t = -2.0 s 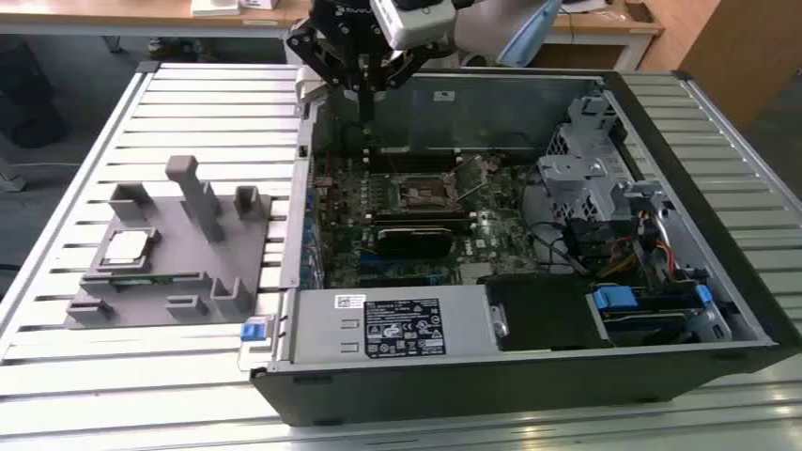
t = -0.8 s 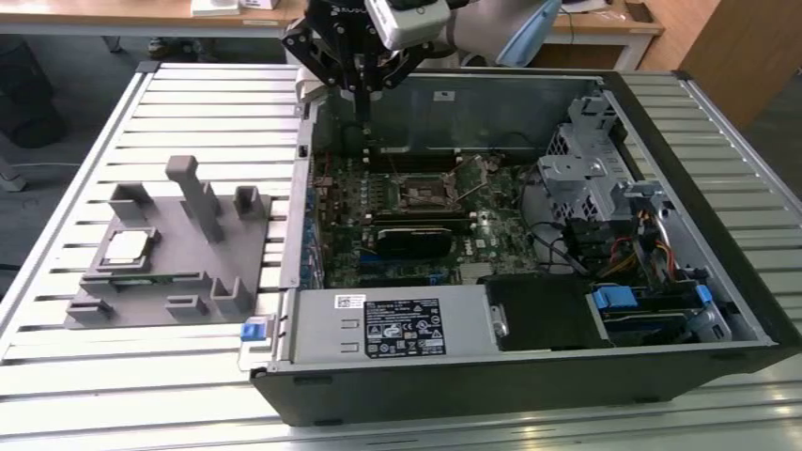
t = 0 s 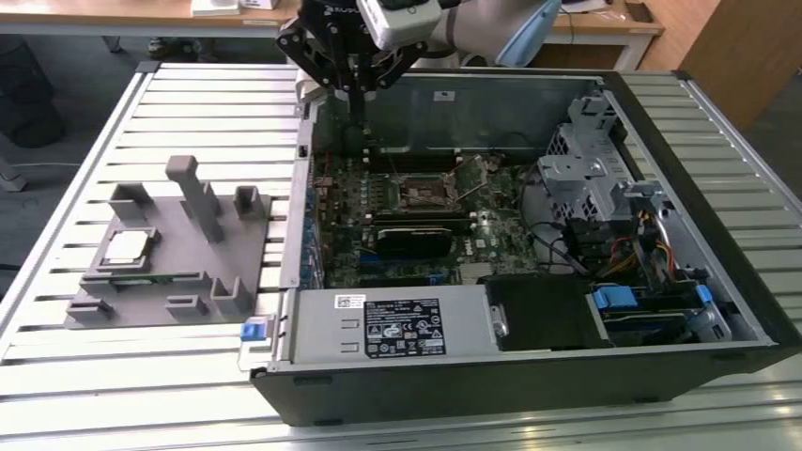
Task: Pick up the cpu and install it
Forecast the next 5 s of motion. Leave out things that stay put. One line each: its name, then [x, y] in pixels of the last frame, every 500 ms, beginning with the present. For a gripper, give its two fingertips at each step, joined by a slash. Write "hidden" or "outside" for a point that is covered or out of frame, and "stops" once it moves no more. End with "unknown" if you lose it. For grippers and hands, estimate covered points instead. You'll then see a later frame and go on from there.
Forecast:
gripper: [360, 124]/[359, 123] [356, 124]/[355, 124] [352, 124]/[351, 124] [348, 124]/[348, 124] [345, 124]/[345, 124] [343, 124]/[342, 124] [340, 124]/[339, 124] [336, 124]/[336, 124] [332, 124]/[332, 124] [329, 124]/[328, 124] [325, 124]/[324, 124]

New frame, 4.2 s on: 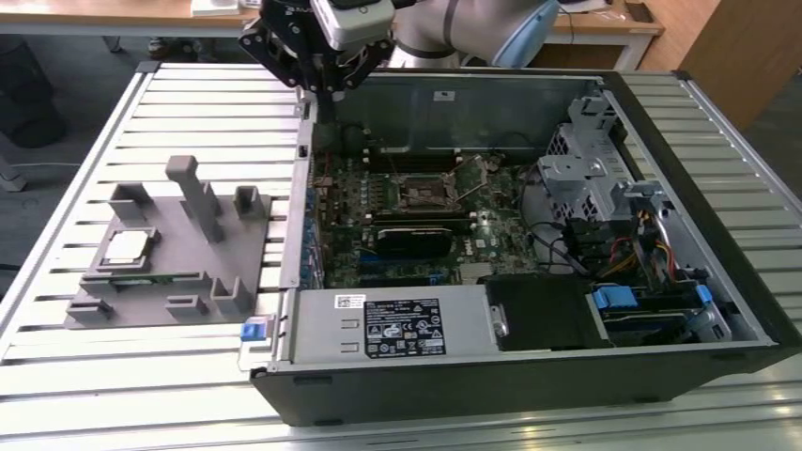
gripper: [331, 124]/[330, 124] [327, 124]/[327, 124] [323, 124]/[322, 124] [318, 124]/[317, 124] [314, 124]/[313, 124] [310, 125]/[309, 125] [305, 125]/[305, 125] [301, 125]/[300, 125] [295, 125]/[295, 125] [290, 125]/[289, 125] [284, 125]/[284, 125]

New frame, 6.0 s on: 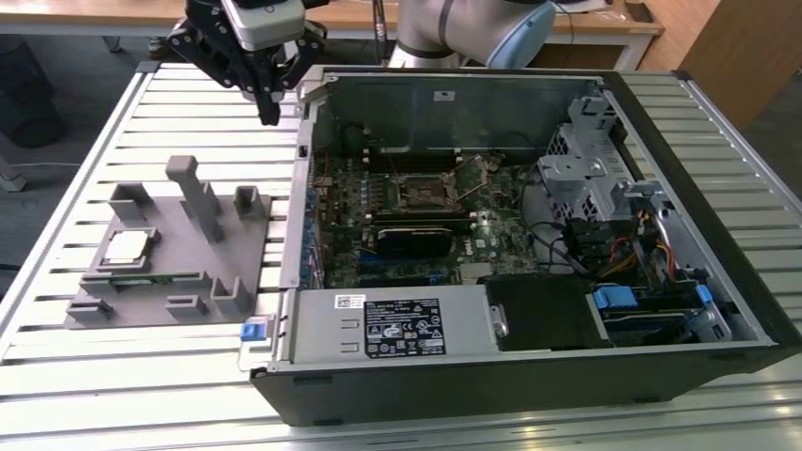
gripper: [275, 125]/[274, 125] [270, 125]/[270, 125] [265, 125]/[265, 125] [260, 125]/[260, 125] [255, 125]/[254, 125] [250, 126]/[249, 126] [244, 126]/[244, 126] [238, 126]/[237, 126] [231, 126]/[231, 126] [225, 126]/[224, 126] [220, 127]/[219, 126]

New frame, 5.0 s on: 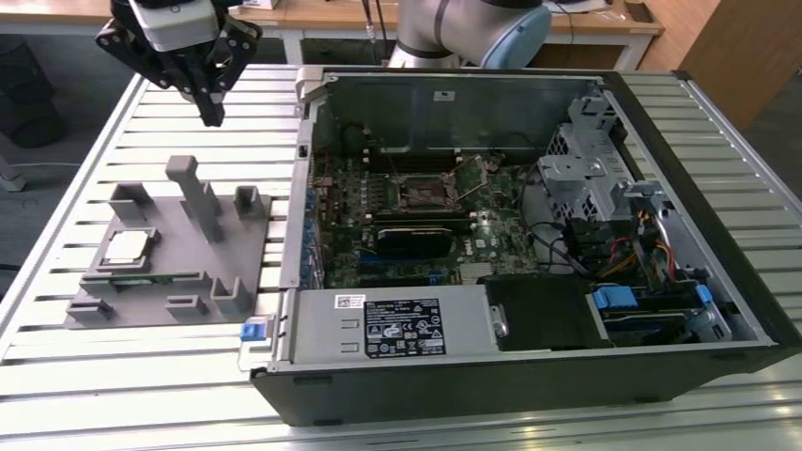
gripper: [220, 127]/[219, 126] [214, 127]/[214, 127] [208, 127]/[208, 127] [202, 127]/[201, 127] [193, 128]/[193, 128] [184, 128]/[183, 128] [176, 128]/[175, 128] [169, 129]/[168, 129] [161, 129]/[161, 129] [151, 130]/[150, 130] [135, 130]/[134, 130]

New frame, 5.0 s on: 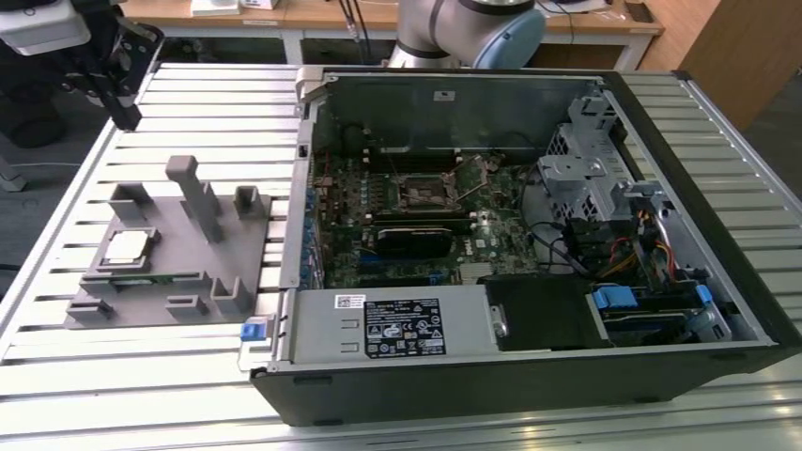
gripper: [135, 130]/[134, 130] [119, 131]/[118, 131] [102, 131]/[102, 131] [86, 132]/[85, 132] [70, 133]/[69, 133] [55, 134]/[54, 134] [43, 135]/[43, 135] [37, 136]/[36, 136] [37, 138]/[36, 138] [40, 142]/[39, 142] [42, 147]/[42, 147]

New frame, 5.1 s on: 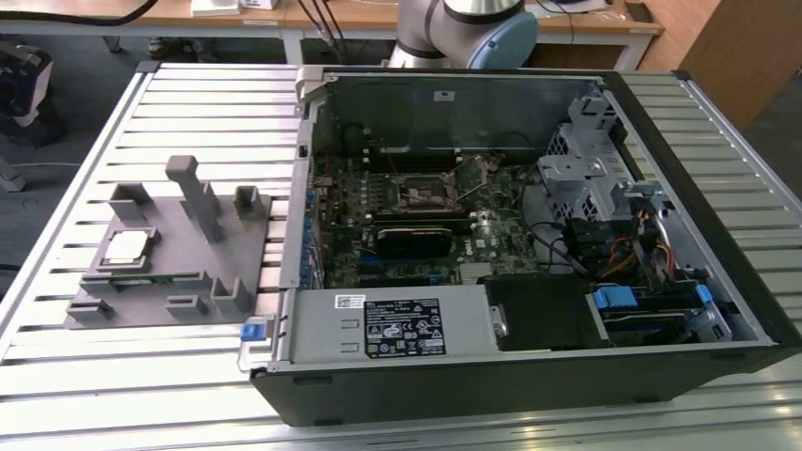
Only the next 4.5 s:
gripper: [43, 148]/[43, 148] [49, 153]/[49, 153] [59, 159]/[57, 159] [75, 166]/[52, 166] [88, 170]/[46, 171] [98, 174]/[39, 176] [104, 180]/[40, 182] [107, 186]/[44, 188] [110, 193]/[48, 194] [114, 198]/[52, 200]

